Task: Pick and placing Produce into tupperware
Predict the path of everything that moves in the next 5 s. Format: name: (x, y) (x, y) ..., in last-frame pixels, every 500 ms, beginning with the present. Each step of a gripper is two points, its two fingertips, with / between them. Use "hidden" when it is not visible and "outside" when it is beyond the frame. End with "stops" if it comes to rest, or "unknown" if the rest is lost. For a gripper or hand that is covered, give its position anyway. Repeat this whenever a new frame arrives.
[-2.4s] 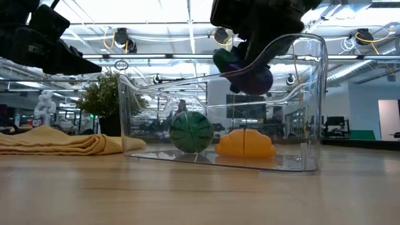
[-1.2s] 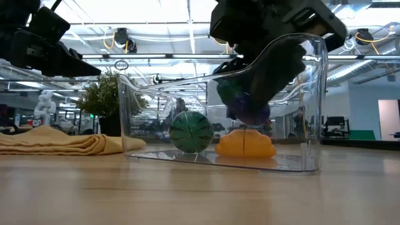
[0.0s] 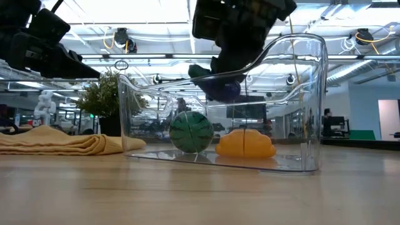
purple toy eggplant: (217, 84) (230, 83) (242, 83) (248, 86) (254, 105) (263, 119) (267, 120) (266, 118) (262, 116) (264, 120) (273, 128)
robot's right gripper: (215, 89)/(212, 98) (212, 64)/(210, 79) (241, 88)/(237, 98) (247, 87)/(242, 99) (254, 122)/(248, 130) (271, 126)/(260, 134) (281, 128)/(267, 135) (282, 129)/(265, 135) (264, 120)/(251, 129) (280, 135)/(264, 141) (283, 141)/(264, 144)

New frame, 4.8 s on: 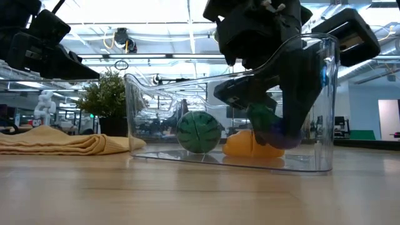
purple toy eggplant: (275, 128) (269, 129) (253, 119) (229, 103) (205, 88) (209, 94) (227, 102) (243, 124) (245, 140) (244, 144) (243, 144)
robot's right gripper: (285, 140)/(264, 144) (276, 139)/(260, 144) (254, 114)/(241, 121) (220, 96)/(217, 106) (195, 87)/(203, 98) (199, 94)/(209, 104) (225, 114)/(233, 121) (239, 132)/(246, 138) (246, 149)/(252, 153) (245, 157)/(251, 161) (240, 155)/(250, 161)

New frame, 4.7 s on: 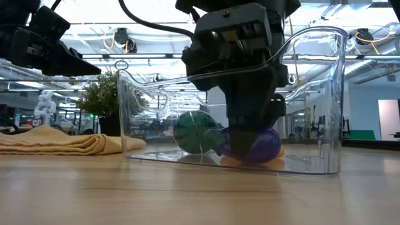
robot's left gripper: (99, 72)/(98, 72) (99, 72)/(98, 72) (99, 72)/(98, 72) (99, 72)/(98, 72) (99, 72)/(98, 72) (104, 55)/(103, 55) (106, 42)/(105, 42) (106, 33)/(105, 32) (104, 25)/(103, 24) (107, 26)/(106, 25) (107, 28)/(107, 27)
robot's right gripper: (245, 157)/(251, 161) (239, 154)/(249, 161) (226, 137)/(237, 145) (225, 104)/(231, 111) (177, 83)/(177, 84) (161, 27)/(161, 27) outside (258, 1)/(258, 1) outside outside (307, 14)/(307, 14)

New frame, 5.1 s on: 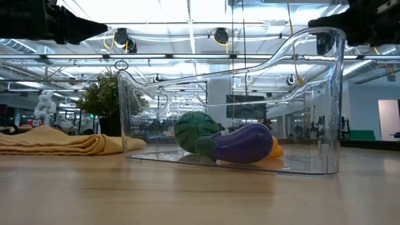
robot's left gripper: (107, 28)/(107, 28) (106, 38)/(106, 38) (106, 43)/(105, 42) (105, 54)/(105, 53) (102, 58)/(101, 58) stops
robot's right gripper: (308, 19)/(308, 19) (309, 32)/(309, 32) (306, 41)/(306, 41) (302, 49)/(302, 49) stops

